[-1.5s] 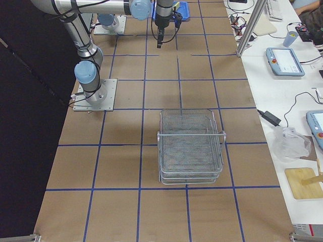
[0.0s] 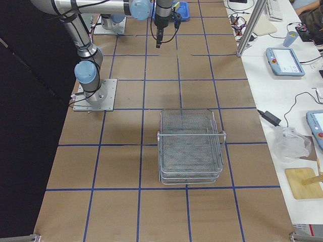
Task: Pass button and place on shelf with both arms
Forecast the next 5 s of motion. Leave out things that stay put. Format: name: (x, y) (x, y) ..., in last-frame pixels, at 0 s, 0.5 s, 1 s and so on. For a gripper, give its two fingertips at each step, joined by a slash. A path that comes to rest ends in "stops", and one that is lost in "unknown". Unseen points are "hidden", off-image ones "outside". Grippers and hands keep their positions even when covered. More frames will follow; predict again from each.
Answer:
robot's left gripper: outside/(161, 1) (170, 5)/(161, 6) (173, 9)/(163, 9) (174, 11)/(164, 11) (172, 13)/(165, 14) (172, 12)/(168, 12) (179, 11)/(175, 11) (184, 18)/(180, 18) (185, 23)/(180, 22) (182, 29)/(177, 29) (178, 35)/(174, 35)
robot's right gripper: (158, 38)/(158, 48) (158, 38)/(157, 48) (158, 36)/(157, 47) (158, 34)/(161, 46) (157, 34)/(167, 44) (158, 33)/(169, 42) (160, 33)/(172, 42) (161, 37)/(174, 42) (163, 33)/(177, 36) (167, 35)/(181, 38) (170, 37)/(184, 40)

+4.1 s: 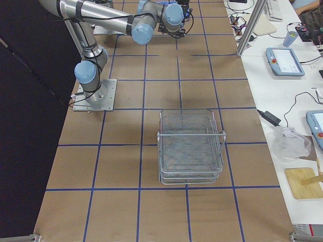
robot's left gripper: (184, 25)/(179, 24) (181, 31)/(176, 31) (178, 36)/(173, 36) (177, 37)/(172, 37) (177, 36)/(172, 36) (178, 36)/(173, 36) (178, 37)/(173, 37) (179, 36)/(174, 36) (182, 33)/(171, 34) (186, 23)/(173, 25) (183, 7)/(173, 10)
robot's right gripper: (164, 33)/(178, 37) (168, 35)/(182, 39) (170, 38)/(183, 41) (170, 37)/(183, 41) (169, 36)/(183, 40) (169, 34)/(182, 37) (169, 34)/(182, 37) (172, 35)/(179, 37) (172, 35)/(179, 37) (175, 44)/(182, 45) (182, 66)/(189, 68)

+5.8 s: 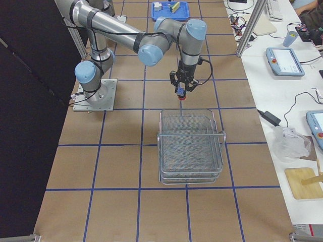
red push button with blue body: (181, 94) (181, 102) (180, 110) (180, 116) stops
robot's left gripper: outside/(171, 2) outside outside outside/(165, 3) outside outside outside stops
robot's right gripper: (176, 93)/(184, 96) (174, 110)/(181, 114) (175, 114)/(182, 118) (173, 113)/(183, 120) (170, 104)/(184, 113) (169, 72)/(176, 83) (170, 42)/(172, 52) (158, 28)/(158, 39) (154, 32)/(152, 43) (154, 34)/(152, 45) (154, 35)/(152, 45)

